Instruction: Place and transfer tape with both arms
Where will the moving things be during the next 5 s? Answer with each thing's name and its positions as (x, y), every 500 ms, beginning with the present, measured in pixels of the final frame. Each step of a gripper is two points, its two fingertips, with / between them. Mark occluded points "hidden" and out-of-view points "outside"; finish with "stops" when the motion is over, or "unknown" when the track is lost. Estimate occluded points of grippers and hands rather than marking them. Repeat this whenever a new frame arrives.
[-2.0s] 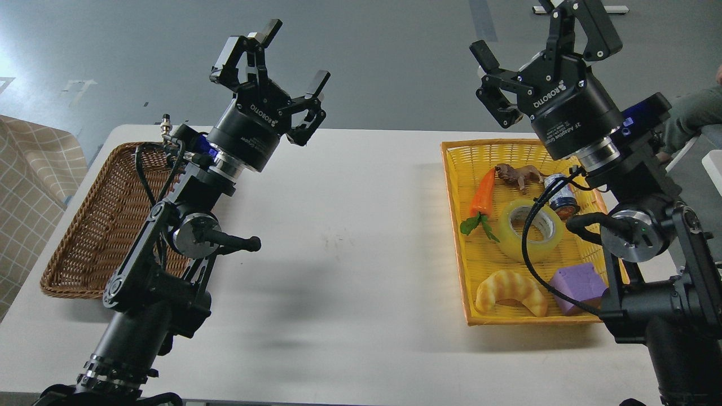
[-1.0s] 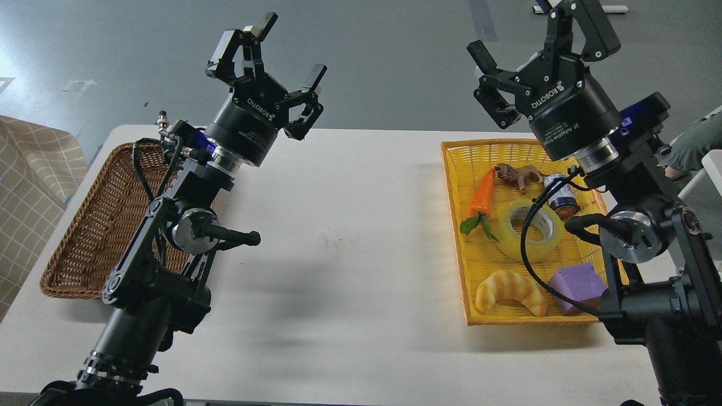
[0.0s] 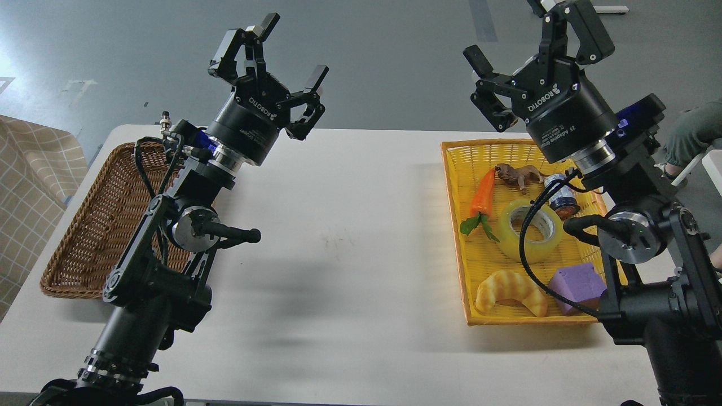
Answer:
robot's right gripper: outside/(472, 43) outside/(475, 40) outside/(476, 37) outside/(475, 40) (551, 43)/(548, 85) (563, 113)/(594, 132) (594, 85)/(616, 112) (578, 98)/(598, 121) (574, 144)/(608, 155) (567, 172)/(610, 174) (563, 180)/(604, 185)

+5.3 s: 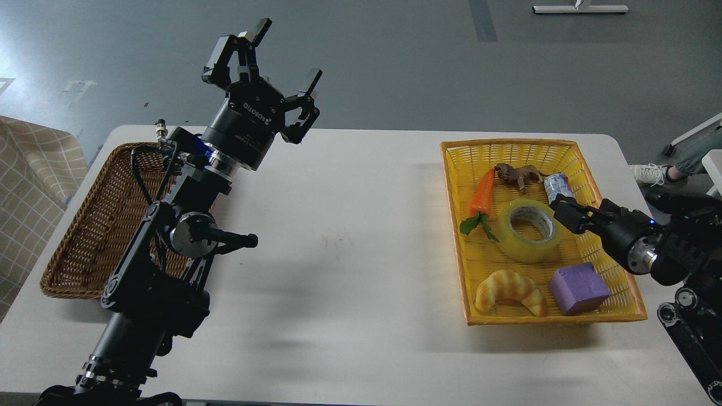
yellow tape roll: (529, 230) (529, 230) (529, 230) (529, 230) (533, 231) (541, 232) (540, 231) (542, 210) (521, 166) (461, 151) (397, 179)
robot's right gripper: (556, 198)/(598, 203) (543, 212)/(583, 216) (532, 223)/(571, 226) (535, 222)/(567, 224) (539, 226)/(561, 228) (560, 229)/(563, 230) (558, 233)/(558, 233) (562, 224)/(562, 224) (559, 149)/(559, 149) (475, 137)/(475, 137) (414, 166)/(414, 166)

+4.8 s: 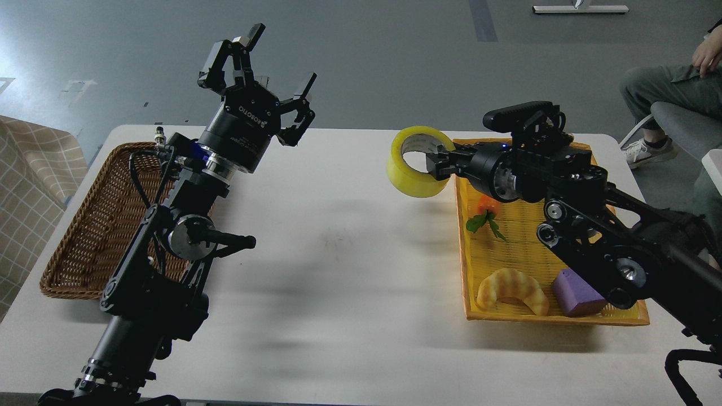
yellow tape roll: (422, 161) (371, 196) (377, 209) (375, 215) (374, 222) (370, 231) (368, 238) stops
robot's left gripper: (259, 27)/(307, 71) (258, 28)/(307, 72) (249, 25)/(299, 68) (251, 28)/(301, 71) (249, 28)/(300, 70) (246, 27)/(297, 69) (238, 26)/(290, 68) (233, 30)/(283, 72) (251, 47)/(291, 91) (264, 43)/(302, 88) (247, 16)/(294, 61)
robot's right gripper: (441, 151)/(441, 151) (390, 184)/(390, 184) (393, 197)/(393, 197) (393, 211)/(393, 211) (394, 213)/(394, 213) (386, 223)/(391, 221) (364, 217)/(395, 210) (358, 151)/(401, 151) (400, 74)/(430, 101) (484, 2)/(450, 63) outside/(514, 26)

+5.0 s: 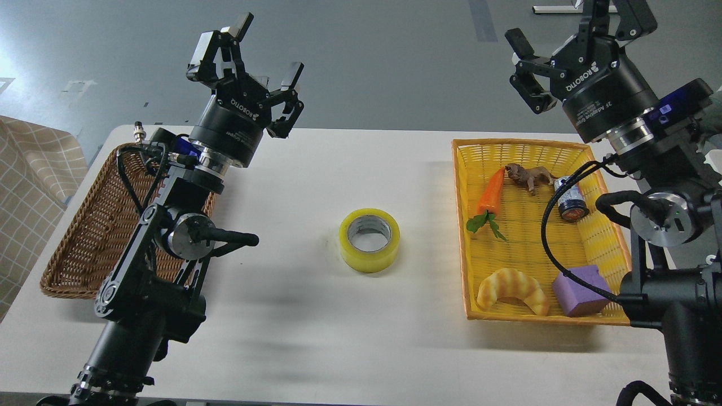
robot's left gripper: (246, 15)/(294, 60) (244, 8)/(301, 52) (343, 66)/(341, 102) (373, 163)/(337, 152) (359, 198)/(324, 178) (376, 212)/(341, 193) (372, 231)/(339, 210) (367, 228)/(334, 208) (366, 228)/(336, 208) (369, 230)/(339, 208) (363, 229)/(346, 215)
robot's right gripper: outside/(514, 25) outside/(506, 29) outside/(483, 37) outside/(480, 37) outside/(482, 47) outside/(482, 55) (527, 24)/(483, 80) (527, 17)/(482, 74) (525, 20)/(480, 77) (530, 25)/(487, 82) (510, 38)/(471, 94)

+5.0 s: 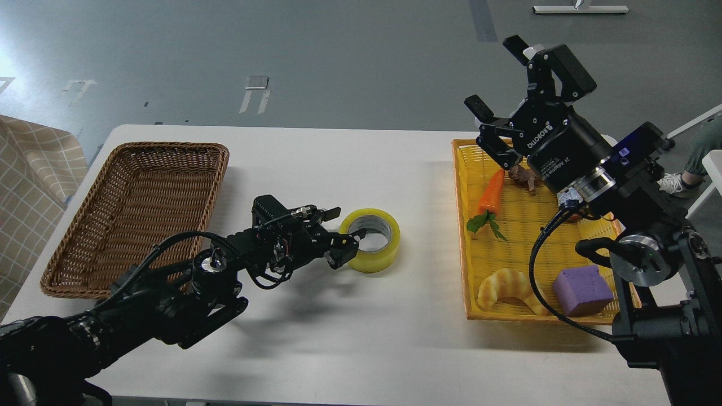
yellow tape roll: (370, 240) (368, 239) (363, 241) (339, 215) (305, 197) (259, 169) (197, 153) (166, 181) (150, 188) (142, 188) (142, 189)
robot's left gripper: (363, 229)/(345, 215) (357, 226)/(351, 221) (353, 218)/(351, 216) (329, 193)/(327, 191) (294, 177)/(291, 175) (247, 148)/(244, 146) (174, 131)/(169, 129) (142, 163)/(137, 162) (129, 174)/(92, 167) (135, 176)/(94, 171) (177, 122)/(149, 133)
robot's right gripper: (510, 38)/(471, 93) (509, 50)/(472, 104) (510, 52)/(472, 106) (505, 56)/(468, 109) (493, 62)/(459, 115) (493, 59)/(459, 112) (488, 66)/(456, 118) stops

